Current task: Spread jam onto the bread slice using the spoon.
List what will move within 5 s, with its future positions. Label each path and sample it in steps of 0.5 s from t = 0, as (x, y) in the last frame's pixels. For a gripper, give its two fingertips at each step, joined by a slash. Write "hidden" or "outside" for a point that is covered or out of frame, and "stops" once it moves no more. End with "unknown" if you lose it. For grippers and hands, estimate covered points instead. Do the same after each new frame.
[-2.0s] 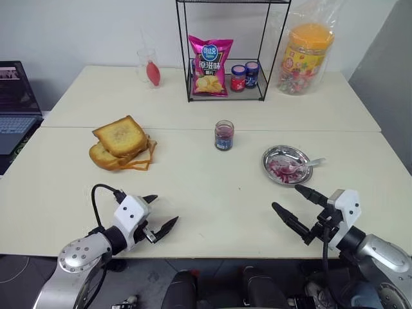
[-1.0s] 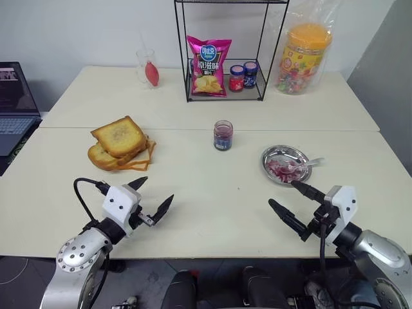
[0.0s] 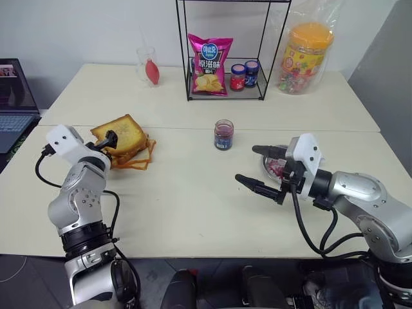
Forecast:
toasted bread slice: (120, 136) (120, 136) (126, 135) (152, 139) (203, 182) (210, 187) (211, 189) (211, 189) (207, 191) stops
left gripper: (92, 143)/(111, 131) (107, 143)/(117, 132) (112, 141)/(118, 134) (138, 142)/(141, 138) (188, 183)/(191, 179) (196, 189)/(198, 185) (191, 189)/(200, 187) (163, 171)/(183, 181) (225, 162)/(233, 198) (233, 166)/(240, 203) (235, 166)/(242, 202)
right gripper: (235, 176)/(252, 149) (233, 176)/(249, 148) (234, 176)/(250, 147) (239, 180)/(255, 151) (256, 207)/(269, 176) (260, 214)/(273, 183) (259, 211)/(272, 180) (266, 188)/(286, 164) (319, 148)/(343, 151) (312, 153)/(317, 149) (309, 155)/(307, 145)

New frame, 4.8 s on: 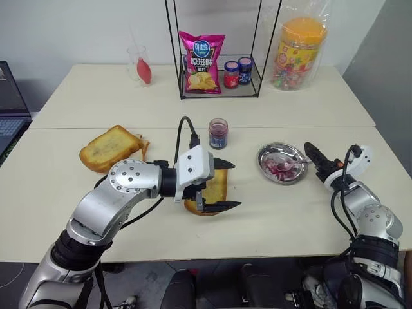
metal spoon: (295, 164) (293, 163) (293, 159) (282, 131) (239, 105) (217, 111) (214, 128) (214, 124) (214, 120) (216, 118) (216, 118)
left gripper: (236, 167)/(242, 203) (234, 165)/(241, 201) (229, 161)/(238, 196) (198, 148)/(214, 175) (163, 143)/(186, 162) (162, 142)/(185, 161) (162, 140)/(184, 158) (160, 139)/(183, 158) (160, 136)/(183, 155) stops
right gripper: (308, 155)/(306, 144) (309, 154)/(309, 147) (311, 149)/(313, 144) (300, 114)/(302, 108) (246, 82)/(247, 76) (214, 91)/(215, 88) (207, 113)/(208, 111) (210, 107)/(212, 104) (214, 102)/(216, 99) (218, 100)/(220, 97) (221, 99)/(222, 95)

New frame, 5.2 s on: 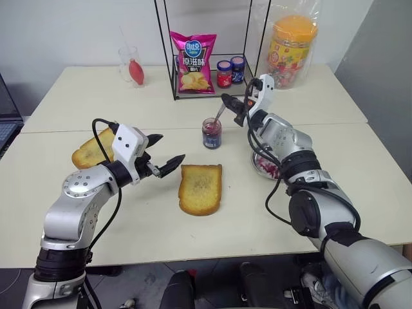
metal spoon: (216, 117) (217, 116) (218, 113) (209, 119) (201, 126) (194, 182) (205, 167) (205, 172) (202, 180) (212, 165) (199, 185)
left gripper: (164, 136)/(185, 154) (164, 135)/(187, 153) (165, 133)/(187, 152) (160, 155)/(181, 175) (154, 178)/(175, 198) (158, 194)/(176, 218) (165, 190)/(183, 214) stops
right gripper: (222, 98)/(223, 95) (225, 98)/(227, 94) (230, 93)/(232, 89) (220, 95)/(222, 91) (211, 98)/(212, 93) (190, 157)/(192, 154) (198, 148)/(200, 145) (206, 150)/(207, 147) (210, 155)/(211, 152) (221, 142)/(223, 138) (205, 162)/(206, 159)

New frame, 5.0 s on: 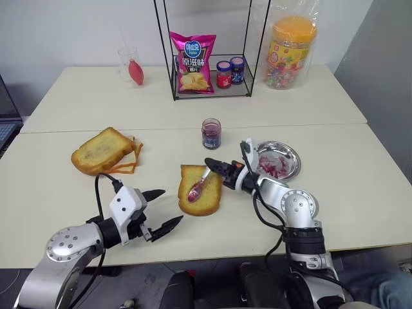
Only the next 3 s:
metal spoon: (199, 185) (217, 173) (239, 158) (273, 157) (286, 158) (278, 162) (279, 163)
left gripper: (165, 191)/(183, 216) (170, 188)/(186, 214) (185, 179)/(198, 208) (216, 169)/(226, 200) (239, 161)/(247, 194) (227, 156)/(237, 187) (162, 145)/(182, 169)
right gripper: (205, 162)/(206, 159) (226, 149)/(227, 146) (251, 137)/(253, 133) (288, 142)/(290, 137) (303, 144)/(305, 138) (300, 148)/(305, 137) (284, 146)/(303, 136)

